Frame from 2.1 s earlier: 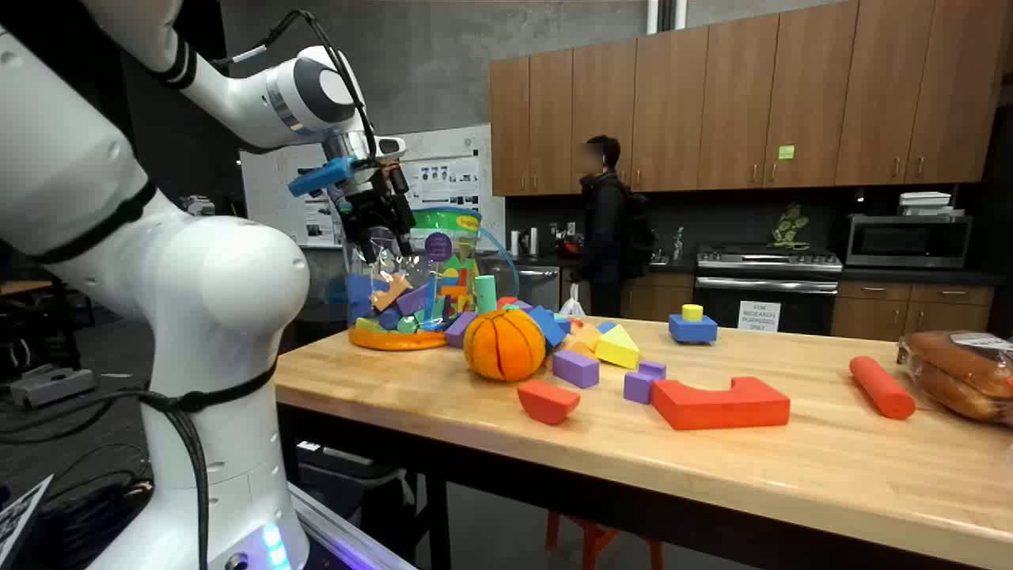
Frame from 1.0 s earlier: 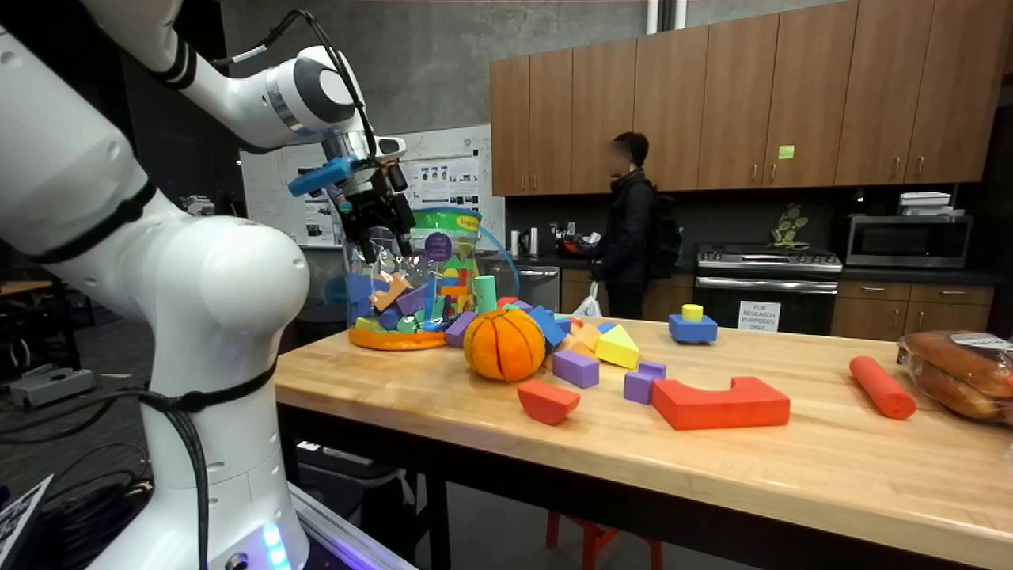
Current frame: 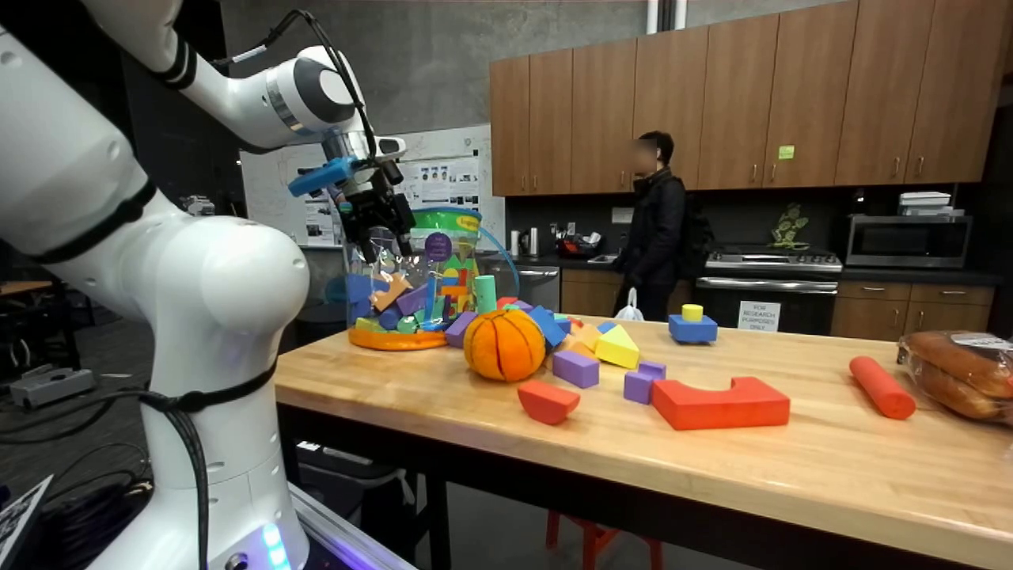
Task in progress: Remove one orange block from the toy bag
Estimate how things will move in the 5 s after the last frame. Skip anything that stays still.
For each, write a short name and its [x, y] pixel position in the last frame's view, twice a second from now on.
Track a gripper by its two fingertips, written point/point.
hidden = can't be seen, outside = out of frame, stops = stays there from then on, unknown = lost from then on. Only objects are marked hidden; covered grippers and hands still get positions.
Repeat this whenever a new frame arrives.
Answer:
gripper: [408, 258]/[375, 265] [408, 258]/[375, 265] [407, 258]/[374, 267] [416, 211]/[383, 229] [414, 140]/[383, 167] [385, 116]/[358, 145] [386, 130]/[360, 157] [391, 133]/[365, 159] [430, 153]/[404, 172] [429, 191]/[402, 205] [423, 202]/[395, 216]

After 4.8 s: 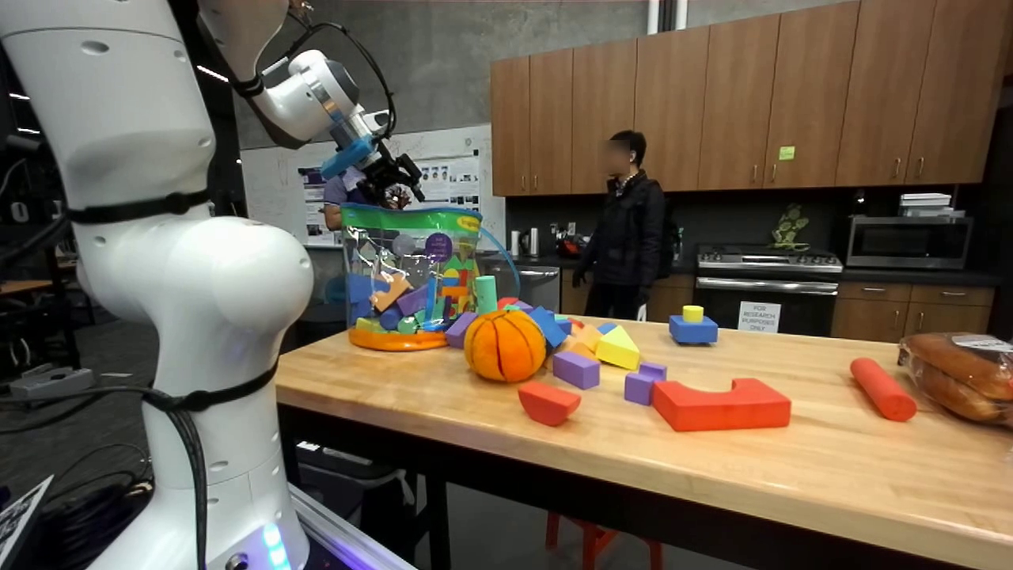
gripper: [423, 202]/[396, 216] [427, 197]/[399, 214] [439, 181]/[412, 201] [443, 222]/[416, 240] [437, 238]/[408, 251] [426, 243]/[396, 253] [422, 236]/[393, 247] [435, 264]/[405, 273] [432, 281]/[402, 287] stops

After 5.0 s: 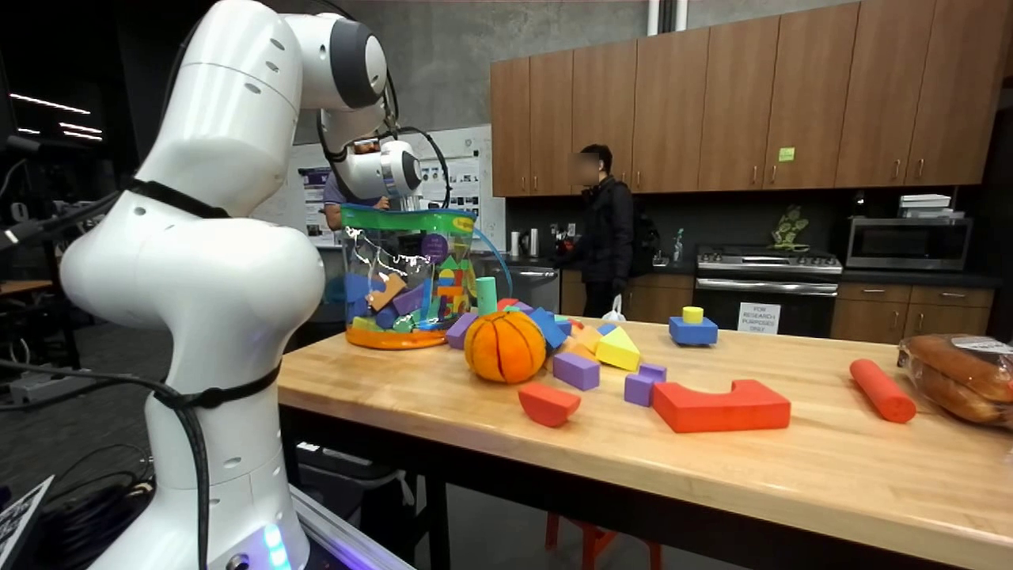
red-orange arch block: hidden hidden hidden hidden hidden hidden [433, 259] [439, 228] [468, 201] [497, 174] [514, 158]
gripper: [435, 279]/[406, 282] [438, 287]/[409, 290] [441, 293]/[413, 296] [434, 296]/[413, 298] [428, 297]/[421, 297] [429, 280]/[424, 281] [434, 248]/[430, 249] [439, 219]/[435, 221] [445, 184]/[440, 186] [479, 156]/[475, 158] [535, 164]/[530, 165]

